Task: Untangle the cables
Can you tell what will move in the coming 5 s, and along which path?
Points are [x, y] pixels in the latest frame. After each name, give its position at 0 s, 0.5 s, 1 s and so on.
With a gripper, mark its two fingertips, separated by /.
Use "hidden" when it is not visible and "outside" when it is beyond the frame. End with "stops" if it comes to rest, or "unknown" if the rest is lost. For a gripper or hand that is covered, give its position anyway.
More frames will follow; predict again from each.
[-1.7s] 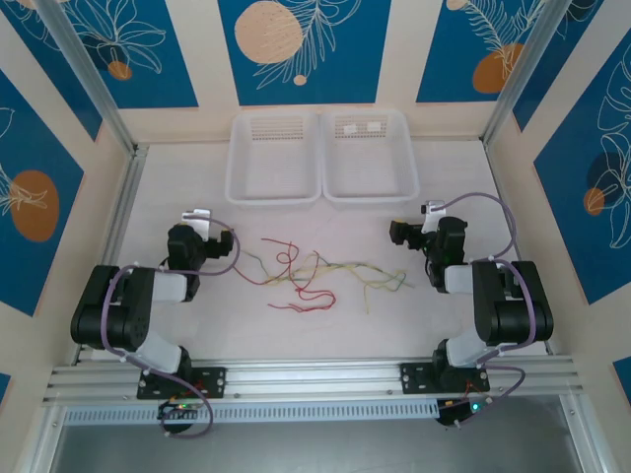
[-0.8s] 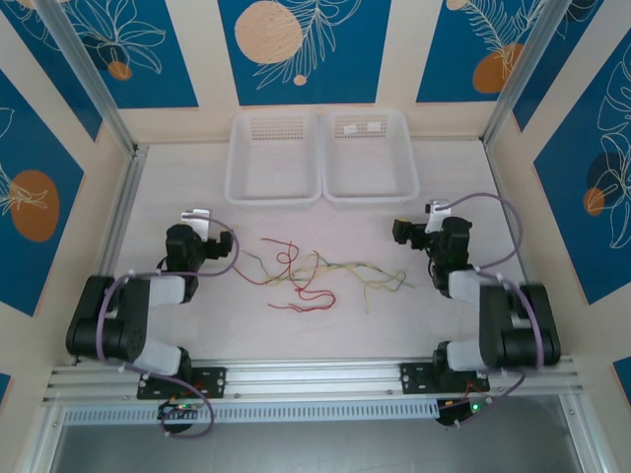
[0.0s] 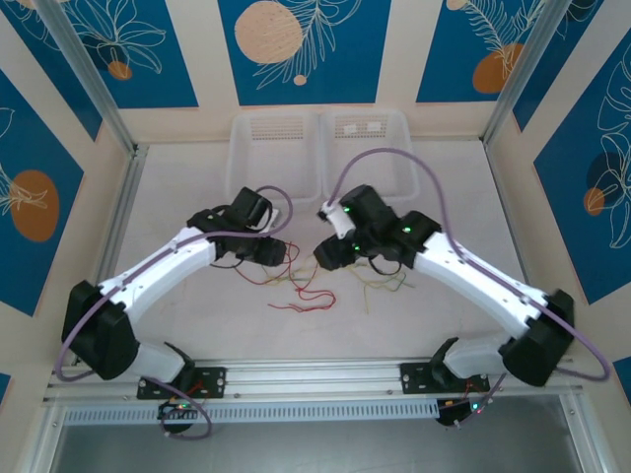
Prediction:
red cable: [274, 262] [271, 263] [268, 263] [268, 261] [268, 256] [264, 235] [269, 211] [273, 188] [276, 184] stops
red cable: [309, 302] [308, 302] [307, 302] [307, 306] [308, 312] stops
robot's left gripper: [261, 251]/[278, 255] [274, 257]/[292, 262] [286, 258]/[287, 258] [282, 247]/[283, 247] [286, 249]/[287, 249] [283, 224]/[284, 224] [284, 150]/[285, 150] [286, 166]/[291, 167] [270, 165]/[287, 170] [264, 258]/[287, 273] [291, 292]/[306, 307]
robot's right gripper: [321, 253]/[336, 242] [323, 245]/[339, 239] [319, 247]/[334, 240] [311, 250]/[326, 243] [296, 261]/[308, 252] [312, 242]/[327, 233] [322, 238]/[338, 231] [338, 241]/[355, 233] [338, 246]/[355, 237] [322, 302]/[334, 288] [332, 303]/[347, 292]

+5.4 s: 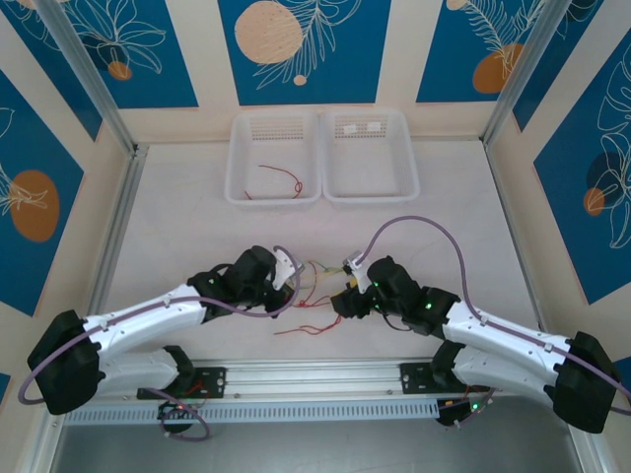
red cable: [315, 302] [329, 300] [324, 272] [321, 239] [321, 219] [323, 223] [312, 216] [284, 193] [256, 171] [243, 166] [272, 192]
red cable: [315, 317] [338, 321] [328, 291] [330, 263] [327, 245] [332, 253] [344, 254] [359, 247] [374, 240] [374, 236] [352, 239]
robot's left gripper: [295, 294]/[295, 294] [313, 283]/[313, 284] [300, 252]/[301, 253] [283, 207]/[283, 207] [280, 196]/[280, 197] [278, 197]/[278, 197] [277, 196]/[278, 197] [280, 198]/[280, 199] [232, 170]/[233, 170] [176, 161]/[176, 161] [224, 178]/[224, 178]
robot's right gripper: [333, 296]/[348, 285] [334, 288]/[348, 277] [359, 236]/[374, 230] [363, 246]/[376, 238] [339, 259]/[351, 241] [326, 252]/[340, 230] [342, 249]/[357, 227] [335, 236]/[337, 234] [376, 212]/[376, 212] [402, 221]/[402, 221] [364, 221]/[364, 221]

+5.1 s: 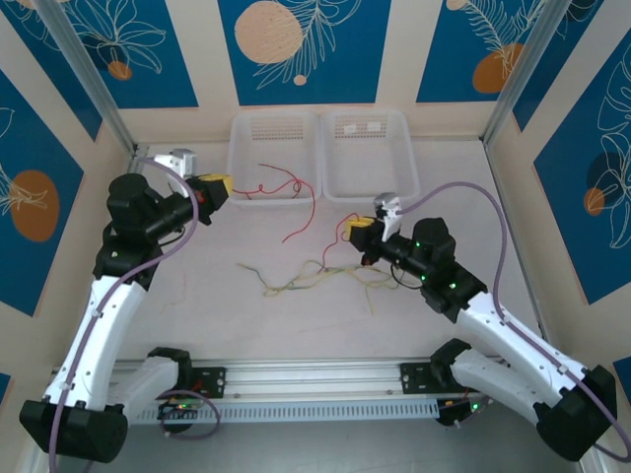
red cable: [278, 197] [269, 178] [270, 156] [274, 149] [275, 156] [276, 161] stops
red cable: [347, 239] [340, 233] [348, 234] [356, 239] [362, 246] [356, 231] [325, 186] [280, 158] [268, 165] [274, 179] [275, 178]
robot's left gripper: [229, 178]/[229, 179] [230, 169]/[231, 169] [233, 131]/[234, 131] [255, 124]/[256, 124] [256, 125]/[267, 125] [247, 126]/[266, 128] [254, 211]/[271, 215] [239, 231]/[257, 237] [238, 232]/[258, 239] [233, 234]/[257, 243] [234, 235]/[269, 249]
robot's right gripper: [349, 222]/[349, 222] [334, 216]/[334, 216] [347, 219]/[347, 219] [360, 224]/[360, 224] [366, 229]/[366, 229] [358, 230]/[358, 230] [330, 165]/[330, 165] [268, 134]/[268, 134] [267, 157]/[267, 157] [261, 158]/[274, 157] [263, 150]/[278, 147]

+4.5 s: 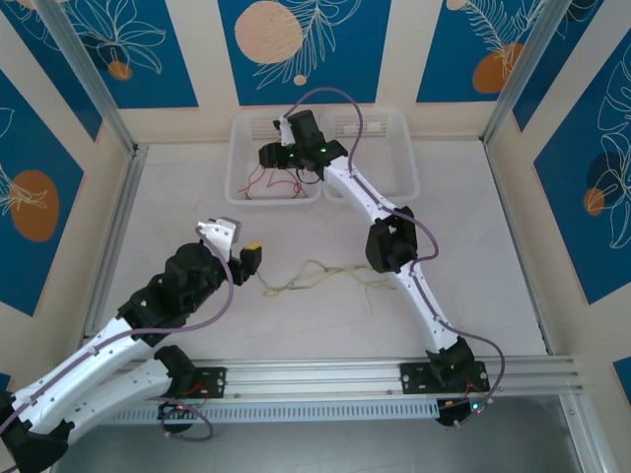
yellow cable: [328, 279] [328, 279] [328, 279] [328, 279] [328, 283] [326, 283] [324, 283] [321, 282] [320, 280] [319, 276] [313, 269]
green cable: [327, 276] [327, 276] [327, 276] [327, 276] [327, 279] [325, 279] [323, 279] [320, 278] [319, 275] [318, 272] [312, 265]
robot's left gripper: [233, 234]/[257, 243] [233, 235]/[268, 249] [269, 245]/[289, 258] [302, 276]/[310, 285] [322, 278]/[322, 278] [314, 264]/[318, 271] [247, 255]/[270, 260] [225, 309]/[244, 300] [247, 295]/[258, 290] [255, 266]/[255, 266] [257, 251]/[257, 251]
robot's right gripper: [261, 158]/[274, 156] [263, 151]/[278, 147] [338, 208]/[353, 205] [349, 267]/[361, 267] [349, 258]/[361, 258] [351, 257]/[363, 257] [351, 257]/[363, 258] [346, 252]/[359, 253] [347, 249]/[360, 249] [341, 256]/[353, 255] [339, 260]/[352, 257]

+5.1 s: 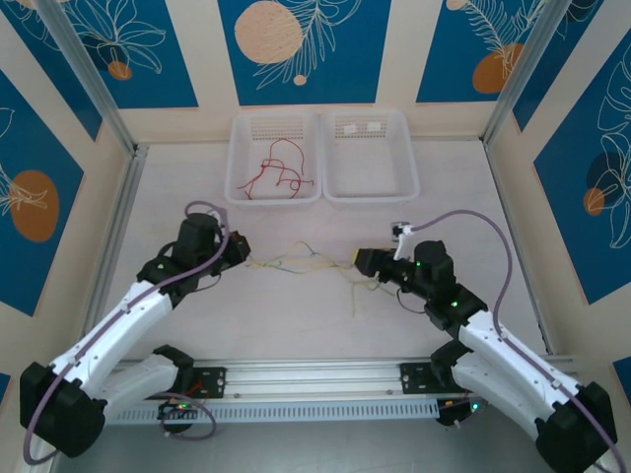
yellow cable: [312, 267] [309, 263] [306, 263] [305, 265] [301, 263] [300, 260] [303, 257] [300, 254] [286, 250] [276, 259] [269, 259]
green cable: [311, 264] [309, 261] [306, 261] [305, 263] [302, 261] [301, 258] [303, 256] [298, 254] [285, 250] [275, 257] [269, 256]
robot's left gripper: [247, 245]/[247, 245] [240, 243]/[240, 243] [240, 246]/[240, 246] [232, 248]/[232, 248] [233, 249]/[233, 248] [228, 249]/[228, 249] [218, 245]/[218, 245] [206, 234]/[206, 234] [212, 237]/[212, 237] [212, 235]/[212, 235] [216, 229]/[216, 229]
robot's right gripper: [355, 251]/[367, 250] [362, 277]/[374, 282] [342, 275]/[348, 279] [365, 268]/[365, 268] [339, 279]/[353, 290] [345, 271]/[345, 271] [392, 273]/[392, 273] [408, 274]/[408, 274] [347, 277]/[347, 277] [331, 296]/[331, 296] [300, 294]/[300, 293]

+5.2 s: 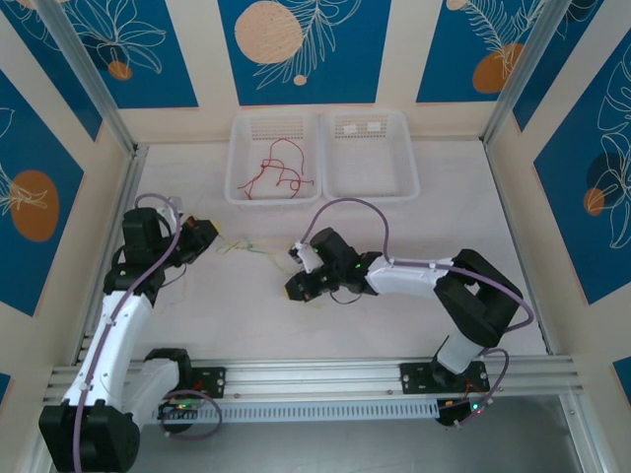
yellow cable: [268, 257] [277, 254] [283, 254] [285, 258] [288, 259] [294, 259] [297, 260] [296, 261] [293, 263] [293, 263] [296, 257]
green cable: [268, 254] [277, 251] [283, 251] [287, 256] [289, 258] [295, 258] [298, 259] [297, 261] [295, 264] [295, 264] [298, 257]
robot's left gripper: [218, 228]/[219, 228] [219, 230]/[219, 230] [225, 229]/[225, 229] [218, 227]/[218, 227] [222, 222]/[222, 222] [233, 218]/[233, 218] [237, 216]/[237, 216] [237, 216]/[238, 216] [238, 216]/[238, 216] [238, 216]/[238, 216] [223, 217]/[243, 210]
robot's right gripper: [286, 292]/[288, 291] [301, 289]/[312, 278] [334, 262]/[345, 249] [353, 262]/[356, 265] [332, 263]/[341, 257] [271, 234]/[277, 228] [264, 252]/[269, 246] [264, 253]/[270, 245] [268, 251]/[273, 244] [269, 253]/[270, 251] [274, 240]/[274, 240]

